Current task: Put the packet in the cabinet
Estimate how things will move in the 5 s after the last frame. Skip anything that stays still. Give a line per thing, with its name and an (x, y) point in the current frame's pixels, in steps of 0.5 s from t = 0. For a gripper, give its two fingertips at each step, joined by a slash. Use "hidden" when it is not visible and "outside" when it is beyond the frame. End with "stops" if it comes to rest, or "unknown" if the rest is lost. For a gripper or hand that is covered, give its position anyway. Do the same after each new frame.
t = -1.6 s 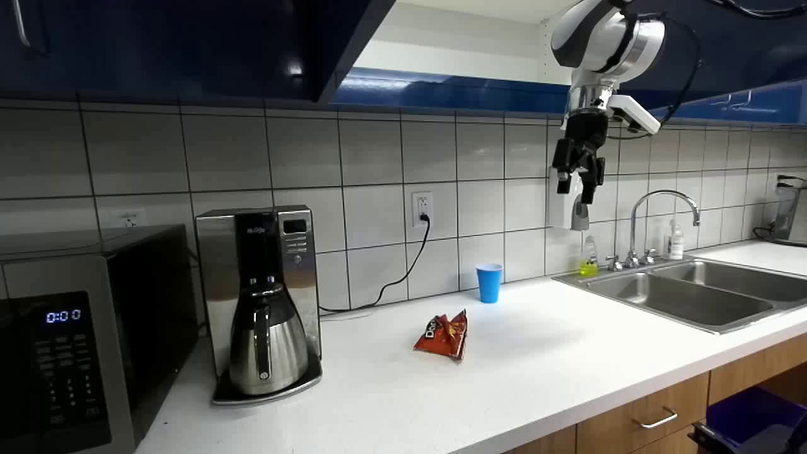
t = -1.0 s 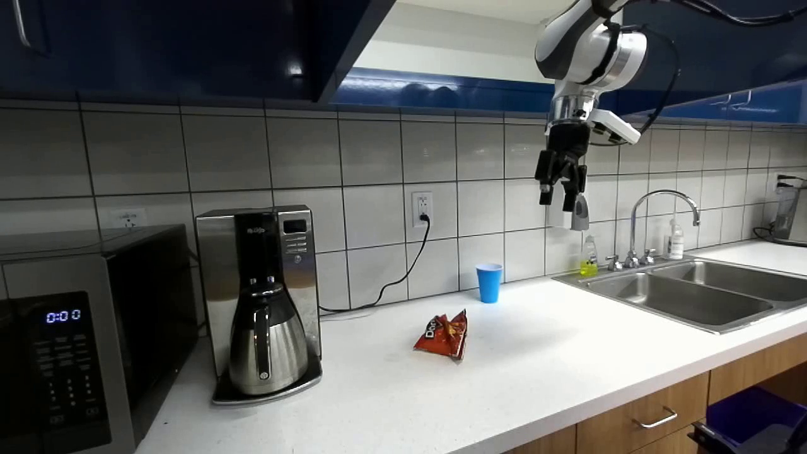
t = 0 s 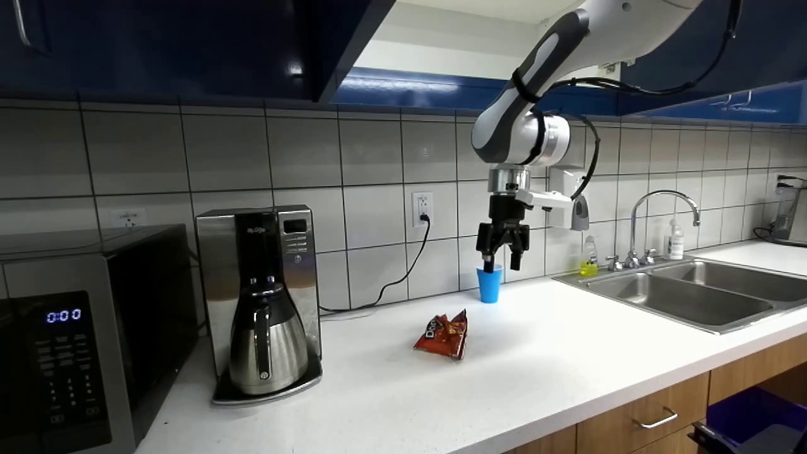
gripper: (513, 270)/(490, 274) (496, 284)/(473, 289) (489, 289)/(466, 294) (488, 296)/(465, 302) (479, 299)/(457, 307) (471, 301)/(450, 311) (465, 308)/(443, 319) (457, 311)/(436, 322) (455, 313)/(434, 325) (453, 317)/(434, 328) (448, 325)/(441, 329)

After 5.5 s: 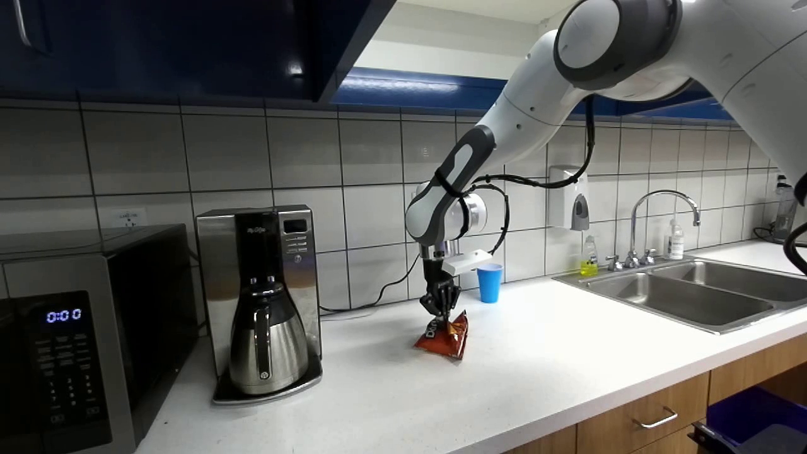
red chip packet: (445, 337) (444, 327) (450, 302) (473, 286) (490, 248) (506, 205) (516, 160) (487, 100) (465, 67) (454, 51) (448, 42)
gripper: (444, 328)/(444, 329) (444, 321)/(443, 321) (449, 293)/(449, 294) (472, 276)/(472, 276) (513, 265)/(513, 265) (533, 220)/(532, 220) (520, 149)/(520, 149) (492, 89)/(491, 89) (471, 58)/(471, 57) (461, 43)/(460, 42) (454, 29)/(454, 29)

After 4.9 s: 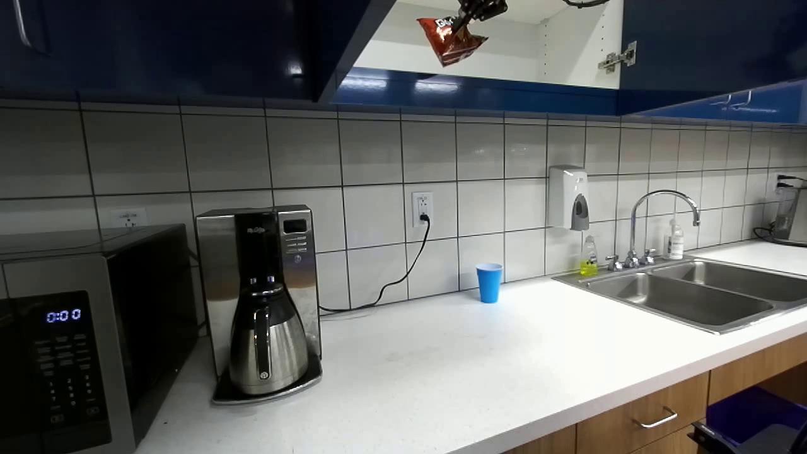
red chip packet: (450, 39) (443, 49) (436, 59) (432, 64) stops
gripper: (456, 31)/(456, 31) (448, 40)/(448, 39) (440, 55)/(440, 55) (439, 60)/(431, 57) (451, 53)/(427, 41) (461, 36)/(433, 21) (473, 38)/(445, 22) (496, 47)/(467, 33) (512, 66)/(483, 53) (522, 91)/(494, 79) (542, 127)/(515, 117)

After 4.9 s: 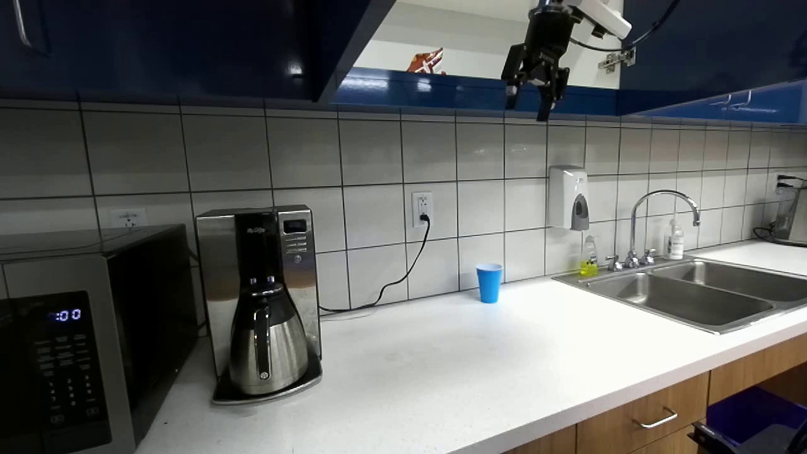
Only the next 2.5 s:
gripper: (540, 121)/(513, 112) (563, 166)/(536, 160) (581, 203)/(556, 205) (580, 222)/(556, 227) (573, 247)/(548, 253) (569, 261)/(544, 267)

